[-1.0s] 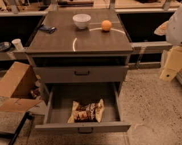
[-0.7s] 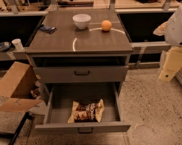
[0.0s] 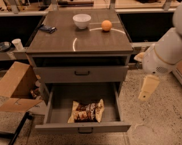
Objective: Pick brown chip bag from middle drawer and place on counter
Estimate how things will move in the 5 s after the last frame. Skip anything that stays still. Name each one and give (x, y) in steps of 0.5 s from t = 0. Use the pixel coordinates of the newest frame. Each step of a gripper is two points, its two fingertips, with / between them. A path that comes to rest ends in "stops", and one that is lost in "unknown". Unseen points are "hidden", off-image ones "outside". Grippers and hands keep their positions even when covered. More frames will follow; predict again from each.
brown chip bag: (86, 112) (86, 112) (86, 112) (86, 112) (86, 112) (86, 112) (86, 112) (86, 112) (87, 112) (89, 108) (90, 100)
robot gripper with yellow fingers: (141, 101)/(135, 58) (127, 111)/(123, 74) (123, 111)/(118, 76) (111, 114)/(108, 82) (99, 118)/(97, 88) (94, 120)/(93, 94) (90, 121)/(91, 98) (92, 119)/(93, 101) (95, 118)/(96, 106) (98, 113)/(98, 107) (99, 106)/(100, 100)

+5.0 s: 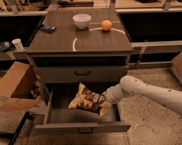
brown chip bag: (90, 100) (93, 96) (96, 91) (97, 81) (92, 60) (88, 38) (85, 23) (82, 20) (80, 22) (81, 27) (84, 33)
robot gripper with yellow fingers: (99, 106)/(100, 100) (103, 102)/(104, 96) (107, 99)/(108, 92) (109, 90)/(110, 83) (105, 70)/(106, 62) (101, 49)/(103, 40) (97, 35)/(100, 25) (92, 33)/(95, 23) (91, 33)/(93, 24) (91, 40)/(93, 19) (93, 44)/(98, 12)

